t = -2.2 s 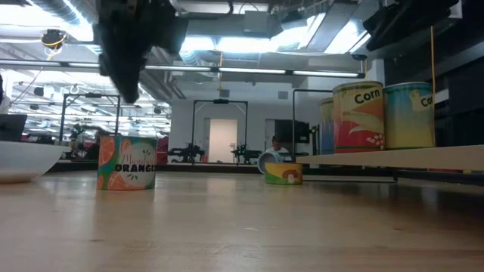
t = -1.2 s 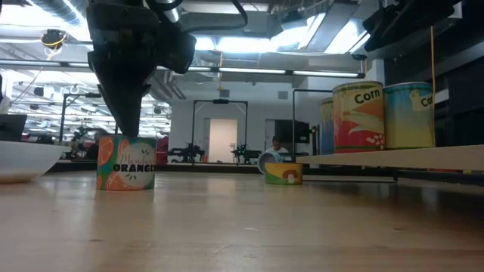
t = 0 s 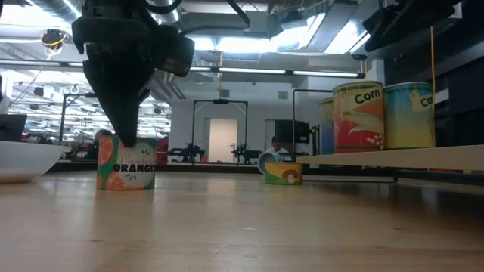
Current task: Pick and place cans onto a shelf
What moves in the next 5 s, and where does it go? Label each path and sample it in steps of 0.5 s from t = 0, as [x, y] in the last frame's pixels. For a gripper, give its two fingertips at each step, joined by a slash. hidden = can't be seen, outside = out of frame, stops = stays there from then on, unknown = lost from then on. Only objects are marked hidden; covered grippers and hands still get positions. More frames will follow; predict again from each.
mandarin oranges can: [126, 163] [184, 109] [242, 56] [271, 39] [291, 54] [298, 62] [297, 66] [294, 70] [338, 46] [429, 49] [463, 97]
robot's left gripper: [129, 151]/[129, 150] [140, 146]/[139, 146] [236, 39]/[236, 39] [267, 7]/[267, 7] [292, 28]/[291, 28] [294, 31]/[294, 30] [296, 30]/[296, 30] [297, 33]/[296, 30] [298, 41]/[298, 33] [296, 44]/[296, 37] [295, 45]/[296, 38]
robot's right gripper: [385, 43]/[369, 52] [381, 39]/[365, 48] [346, 26]/[330, 33] outside/[301, 3] outside/[299, 12] [328, 27]/[301, 38] [318, 36]/[306, 41] [309, 45]/[307, 46] [345, 28]/[344, 28] [466, 4]/[464, 5] outside

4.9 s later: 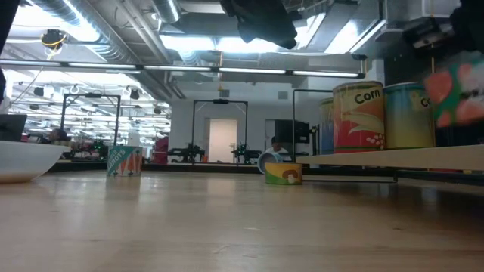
mandarin oranges can: [464, 91] [459, 120] [451, 125] [448, 126] stops
robot's left gripper: [295, 45]/[296, 38] [295, 45]/[296, 38] [295, 45]/[296, 39] [295, 45]/[296, 39] [295, 45]/[296, 39] [295, 45]/[296, 39] [269, 40]/[270, 34] [180, 63]/[181, 61] [133, 124]/[133, 124] [133, 145]/[134, 146] [137, 145]/[138, 146]
robot's right gripper: outside outside [482, 101]/[479, 102] [481, 106]/[470, 107] outside/[466, 107] outside/[464, 97] [474, 21]/[450, 29] outside outside stops

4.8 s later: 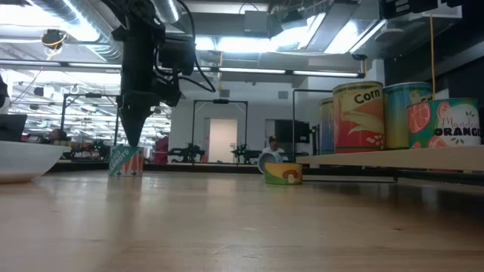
sliced carrots can: [126, 161] [126, 161] [131, 161] [155, 144] [230, 63] [329, 48] [342, 73] [356, 99] [361, 103] [365, 100] [368, 98]
robot's left gripper: [135, 145]/[136, 146] [137, 145]/[138, 146] [129, 154]/[130, 155] [159, 141]/[159, 141] [233, 44]/[233, 44] [331, 19]/[331, 19] [353, 62]/[354, 62] [367, 68]/[367, 68] [367, 72]/[367, 71] [370, 69]/[371, 69] [372, 68]/[373, 67]
robot's right gripper: outside outside outside outside outside outside/[397, 1] [411, 15]/[401, 20] [404, 25]/[392, 30] [392, 32]/[377, 38] [385, 42]/[362, 49] [384, 66]/[359, 74]

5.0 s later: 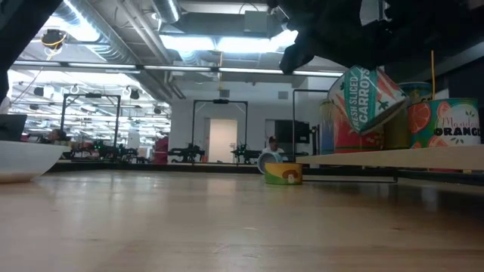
sliced carrots can: [368, 98] [368, 99] [366, 100] [370, 103] [377, 108] [380, 111] [384, 117] [388, 124] stops
robot's left gripper: [372, 68]/[373, 67] [374, 67]/[374, 66] [373, 68]/[374, 67] [377, 71]/[378, 70] [382, 75]/[384, 73] [381, 75]/[388, 70] [381, 76]/[390, 67] [380, 77]/[390, 67] [370, 77]/[378, 68] [322, 34]/[327, 28] [263, 66]/[266, 64]
robot's right gripper: [384, 66]/[359, 74] [381, 69]/[369, 73] [377, 72]/[376, 72] [383, 78]/[382, 78] [389, 82]/[389, 82] [403, 94]/[403, 94] [406, 92]/[404, 92] [411, 89]/[397, 92] [406, 67]/[392, 71] [423, 17]/[408, 23] [374, 18]/[367, 20]

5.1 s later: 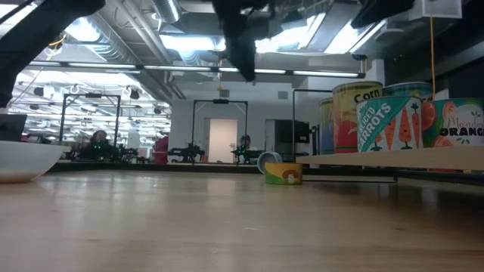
silver-ended can: [270, 163] [270, 163] [270, 163] [270, 163] [270, 163] [270, 163] [272, 163] [278, 163] [285, 163] [309, 164] [336, 164]
robot's left gripper: [253, 79]/[256, 78] [243, 132]/[246, 131] [249, 145]/[252, 144] [253, 143]/[256, 143] [274, 121]/[277, 120] [270, 140]/[273, 139] [267, 143]/[271, 141] [270, 142]/[274, 139] [267, 154]/[271, 150] [271, 151]/[274, 148] [275, 151]/[279, 147]
robot's right gripper: [359, 28]/[355, 29] [318, 67]/[317, 68] [291, 107]/[293, 109] [287, 112]/[290, 114] [288, 112]/[290, 114] [286, 109]/[288, 111] [286, 109]/[288, 111] [286, 109]/[288, 111] [286, 109]/[288, 111] [289, 108]/[291, 110] [324, 92]/[326, 93]

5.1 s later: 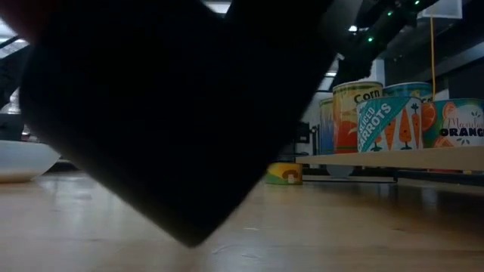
robot's right gripper: [330, 92]/[332, 93] [350, 98]/[354, 98] [368, 107]/[375, 108] [390, 126]/[394, 129] [406, 143]/[406, 143] [412, 149]/[412, 149] [420, 154]/[418, 154] [425, 161]/[423, 162] [425, 162]/[424, 162] [415, 131]/[414, 132] [383, 81]/[389, 82]

